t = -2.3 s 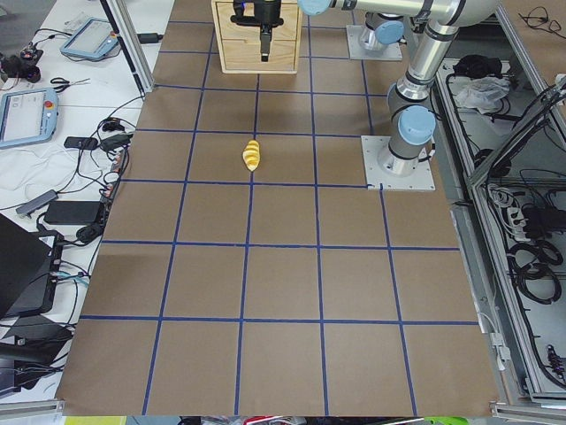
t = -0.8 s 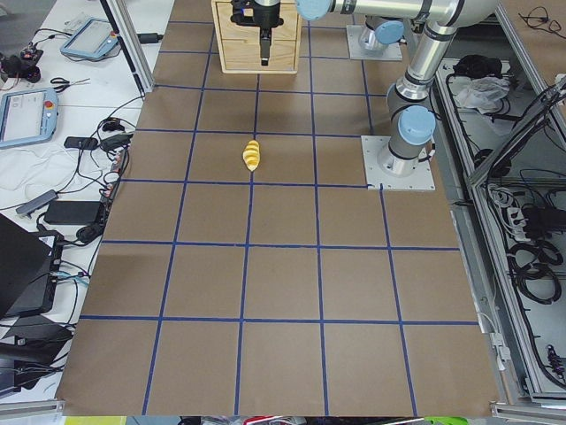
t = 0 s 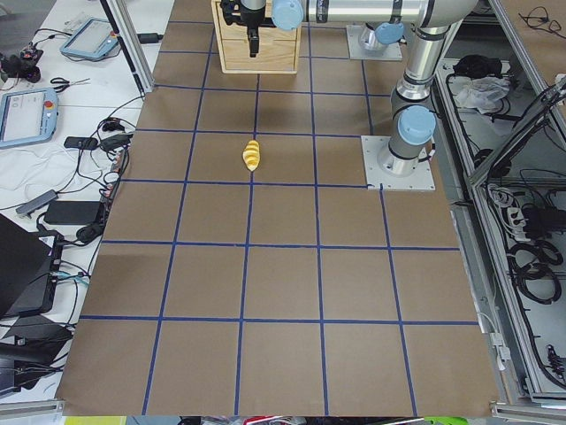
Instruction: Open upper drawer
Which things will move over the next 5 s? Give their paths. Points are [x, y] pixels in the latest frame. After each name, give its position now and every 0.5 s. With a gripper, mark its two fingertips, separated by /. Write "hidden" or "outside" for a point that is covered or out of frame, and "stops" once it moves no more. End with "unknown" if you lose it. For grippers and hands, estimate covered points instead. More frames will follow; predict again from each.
robot's left gripper: [254, 57]/[250, 35] [257, 45]/[252, 24] [261, 40]/[255, 20] [264, 40]/[258, 20] [264, 42]/[258, 22] [263, 43]/[258, 23] [262, 44]/[257, 24] [261, 47]/[257, 28] [262, 50]/[259, 30] [261, 52]/[259, 33] [259, 54]/[258, 36]

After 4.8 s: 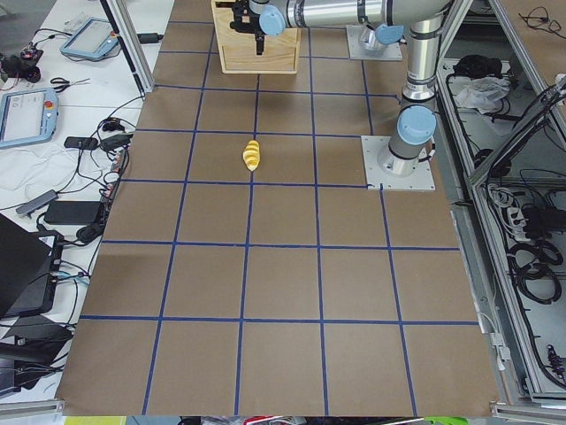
wooden drawer with black handle: [256, 24] [256, 26] [256, 27] [256, 29] [256, 30] [256, 32] [256, 33] stops
robot's left gripper: [260, 53]/[258, 35] [258, 58]/[258, 40] [258, 60]/[258, 42] [261, 64]/[261, 45] [263, 65]/[264, 47] [265, 65]/[265, 47] [265, 66]/[265, 47] [264, 67]/[265, 49] [262, 70]/[263, 52] [262, 71]/[263, 53] [263, 64]/[264, 46]

